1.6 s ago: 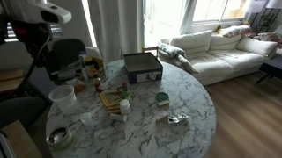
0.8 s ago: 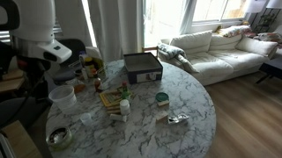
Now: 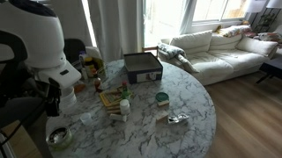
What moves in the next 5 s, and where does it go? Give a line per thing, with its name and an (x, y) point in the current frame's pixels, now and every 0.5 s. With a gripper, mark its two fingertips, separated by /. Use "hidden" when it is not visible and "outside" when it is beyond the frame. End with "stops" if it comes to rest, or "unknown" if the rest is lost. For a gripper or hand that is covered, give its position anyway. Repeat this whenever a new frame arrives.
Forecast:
round glass jar with foil inside: (60, 139) (60, 139) (60, 139) (60, 139) (60, 139) (63, 139) (69, 136) stops
gripper: (57, 115)/(59, 97) (55, 121)/(58, 103) (53, 134)/(57, 117) (58, 133)/(60, 126) (59, 137)/(61, 129) (64, 137)/(65, 132) (70, 135)/(71, 130) (72, 134)/(72, 131) (69, 133)/(69, 131) (66, 124)/(66, 122) (75, 114)/(75, 112)

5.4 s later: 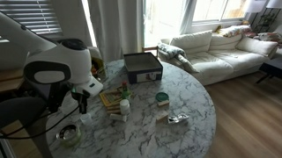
large clear plastic tub: (64, 98) (64, 98) (64, 98) (64, 98) (64, 98) (64, 98) (70, 98) (75, 95) (79, 94) (81, 99) (82, 104)
gripper: (84, 113)/(84, 111) (85, 117)/(85, 115) (89, 117)/(88, 111) (85, 113)/(84, 100) (69, 104)/(64, 90) (72, 102)/(65, 93) (79, 99)/(77, 97) (82, 92)/(81, 91) (83, 87)/(82, 87) (83, 91)/(82, 91) (86, 95)/(86, 96)

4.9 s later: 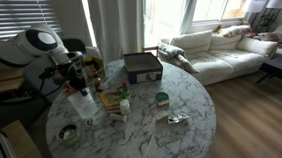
small translucent plastic scoop: (90, 121) (94, 122) (95, 124) stops
large clear plastic tub: (83, 104) (78, 106) (74, 106) (71, 108) (71, 109) (70, 110) stops
gripper: (86, 95)/(86, 95) (81, 96)/(80, 97) (76, 94)/(72, 96) (74, 93)/(65, 96) (71, 96)/(63, 95) (67, 97)/(60, 92) (69, 96)/(64, 91) (72, 97)/(72, 89) (72, 104)/(79, 95) (68, 113)/(81, 103) (64, 118)/(81, 109)

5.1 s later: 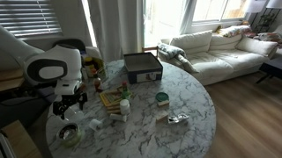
large clear plastic tub: (69, 110) (69, 109) (68, 107) (64, 101) (62, 101) (67, 104) (74, 106) (78, 106) (79, 105) (77, 104) (68, 100)
gripper: (64, 118)/(81, 110) (65, 120)/(82, 111) (65, 115)/(79, 110) (63, 106)/(76, 102) (62, 106)/(76, 102) (67, 110)/(80, 105) (73, 110)/(87, 103) (77, 112)/(91, 104) (77, 113)/(91, 105) (77, 113)/(90, 105) (70, 109)/(85, 102)

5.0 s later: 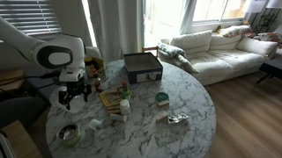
large clear plastic tub: (68, 100) (64, 100) (67, 102) (71, 104) (79, 105) (84, 105) (82, 105) (83, 104) (84, 104) (88, 106) (93, 109)
gripper: (70, 109)/(85, 102) (64, 103)/(80, 97) (67, 101)/(83, 93) (69, 102)/(85, 93) (76, 100)/(90, 91) (77, 97)/(91, 88) (76, 97)/(90, 89) (76, 100)/(89, 93) (76, 101)/(86, 94) (71, 103)/(78, 95) (58, 106)/(65, 98)

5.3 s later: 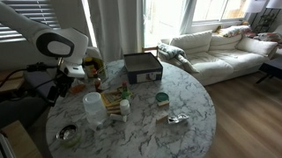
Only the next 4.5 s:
gripper: (52, 106)/(62, 98) (51, 116)/(67, 105) (51, 119)/(69, 107) (62, 125)/(82, 113) (66, 132)/(87, 123) (76, 133)/(96, 126) (80, 132)/(100, 128) (82, 132)/(101, 129) (86, 131)/(98, 129) (92, 130)/(94, 130)

